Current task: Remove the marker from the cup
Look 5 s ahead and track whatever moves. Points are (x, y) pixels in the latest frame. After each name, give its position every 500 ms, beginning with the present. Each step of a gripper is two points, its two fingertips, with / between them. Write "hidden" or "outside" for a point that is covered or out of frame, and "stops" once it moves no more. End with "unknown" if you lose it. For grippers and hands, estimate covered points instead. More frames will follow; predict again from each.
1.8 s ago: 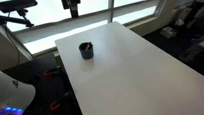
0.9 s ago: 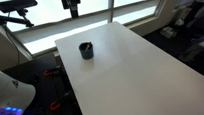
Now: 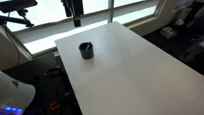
gripper: (79, 26)/(70, 17) (77, 29)/(68, 20) (74, 34)/(65, 24) (86, 35)/(76, 27) (85, 33)/(75, 25) (83, 29)/(73, 22) (83, 30)/(73, 22) (83, 40)/(73, 33) (90, 38)/(82, 31) (91, 40)/(83, 34) (92, 42)/(84, 36)

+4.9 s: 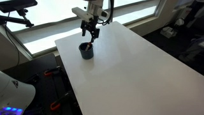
gripper: (92, 42)/(84, 36) (92, 43)/(84, 37) (92, 45)/(84, 39) (89, 46)/(81, 40) (88, 46)/(80, 40) (89, 46)/(81, 40) (90, 45)/(85, 39) (91, 46)/(87, 39) (90, 46)/(87, 40) (89, 46)/(88, 43) (88, 45)/(88, 44)

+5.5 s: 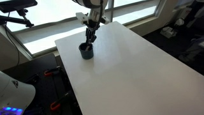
white marker with red cap: (87, 49) (87, 49) (87, 49) (87, 49) (87, 49) (87, 48) (87, 48) (87, 46) (92, 39) (97, 28) (100, 23)
gripper: (89, 46)/(87, 43) (90, 47)/(87, 41) (90, 46)/(86, 40) (91, 46)/(87, 39) (91, 45)/(88, 38) (91, 44)/(89, 41) (90, 43)/(90, 42) (91, 43)/(90, 41) (94, 40)/(93, 38) (104, 17)/(103, 15) (106, 14)/(104, 12)

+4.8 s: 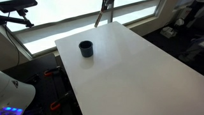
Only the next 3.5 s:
white marker with red cap: (99, 18) (102, 31) (108, 47) (104, 62) (104, 65) (105, 66) stops
gripper: (105, 10)/(104, 8) (109, 25)/(108, 23) (114, 44)/(113, 42) (110, 60)/(110, 58) (110, 64)/(110, 62) (113, 66)/(111, 61) stops

